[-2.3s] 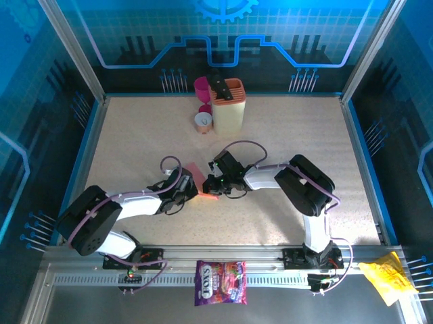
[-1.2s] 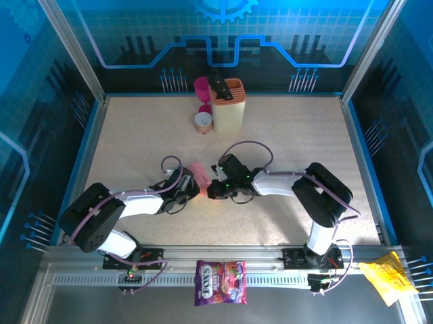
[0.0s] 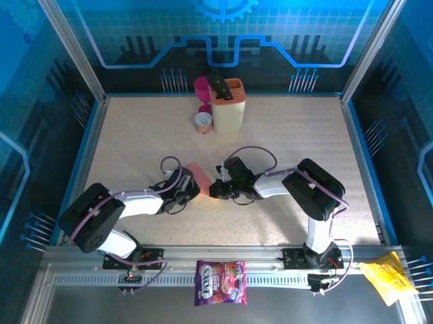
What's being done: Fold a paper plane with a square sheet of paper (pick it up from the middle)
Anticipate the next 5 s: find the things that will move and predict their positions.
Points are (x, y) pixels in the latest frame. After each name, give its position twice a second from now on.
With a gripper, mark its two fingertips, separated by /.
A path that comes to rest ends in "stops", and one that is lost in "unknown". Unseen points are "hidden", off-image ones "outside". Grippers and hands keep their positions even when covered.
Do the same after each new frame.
robot's right gripper: (211, 194)/(211, 194) (213, 194)/(213, 194) (213, 194)/(213, 194) (216, 195)/(216, 195) (209, 195)/(209, 195) (206, 189)/(206, 189) (207, 189)/(207, 189) (214, 186)/(214, 186) (229, 185)/(229, 185) (241, 182)/(241, 182) (215, 186)/(215, 186)

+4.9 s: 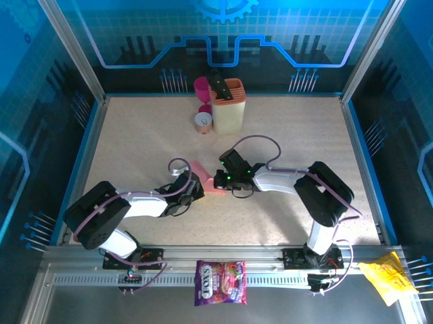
robot's left gripper: (199, 188)/(200, 188) (197, 189)/(197, 189) (182, 192)/(183, 191) (186, 196)/(191, 191) (192, 190)/(196, 186) (191, 190)/(195, 187) (191, 190)/(195, 186) (192, 189)/(195, 186) (194, 175)/(197, 172) (190, 177)/(194, 174) (189, 183)/(193, 180)

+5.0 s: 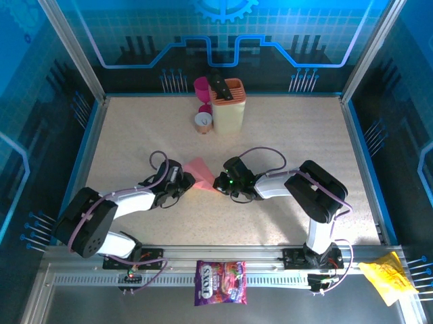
robot's left gripper: (189, 183)/(193, 180) (189, 187)/(193, 183) (189, 187)/(191, 185) (189, 186)/(193, 183) (190, 186)/(192, 184) (193, 179)/(194, 179) (192, 179)/(192, 179) (191, 180)/(191, 180) (194, 191)/(200, 186) stops
robot's right gripper: (216, 187)/(216, 187) (216, 187)/(216, 187) (216, 187)/(216, 187) (216, 187)/(216, 187) (216, 187)/(216, 187) (216, 187)/(216, 187) (215, 186)/(215, 186) (221, 188)/(226, 188) (226, 184)/(227, 184) (225, 187)/(225, 187) (223, 188)/(223, 188)

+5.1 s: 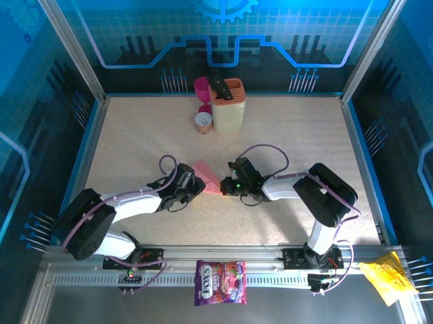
robot's right gripper: (222, 188)/(222, 188) (221, 188)/(221, 188) (221, 188)/(221, 188) (221, 188)/(221, 188) (221, 188)/(221, 188) (221, 188)/(221, 188) (220, 188)/(220, 188) (220, 189)/(226, 188) (210, 196)/(217, 192) (212, 196)/(217, 193) (216, 194)/(217, 193)

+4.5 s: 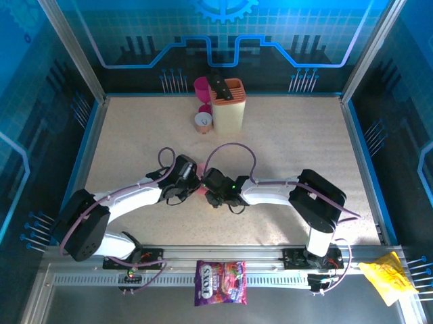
robot's left gripper: (196, 185)/(196, 185) (197, 185)/(197, 184) (191, 186)/(197, 181) (189, 188)/(191, 187) (203, 180)/(203, 180) (203, 182)/(204, 182) (203, 183)/(204, 183) (203, 183)/(204, 182) (204, 182)/(204, 182) (204, 182)/(204, 182) (211, 177)/(211, 177)
robot's right gripper: (212, 196)/(217, 193) (216, 194)/(217, 193) (218, 195)/(218, 195) (219, 193)/(219, 193) (219, 194)/(219, 194) (219, 193)/(219, 193) (220, 192)/(220, 192) (221, 192)/(221, 192) stops

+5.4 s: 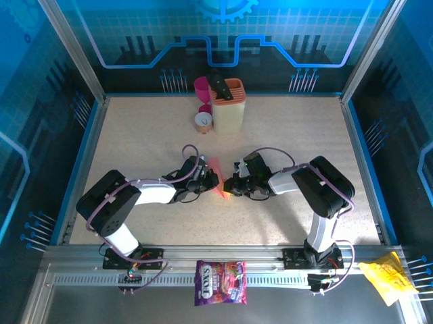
robot's left gripper: (217, 180)/(218, 180) (221, 177)/(221, 176) (221, 175)/(222, 175) (220, 175)/(220, 174) (217, 170)/(217, 170) stops
robot's right gripper: (223, 191)/(223, 191) (223, 191)/(223, 191) (223, 192)/(223, 192) (223, 192)/(223, 192) (223, 191)/(223, 191) (229, 185)/(232, 186) (217, 184)/(217, 184) (218, 188)/(218, 188) (220, 190)/(220, 190) (225, 195)/(225, 195) (236, 201)/(236, 201)

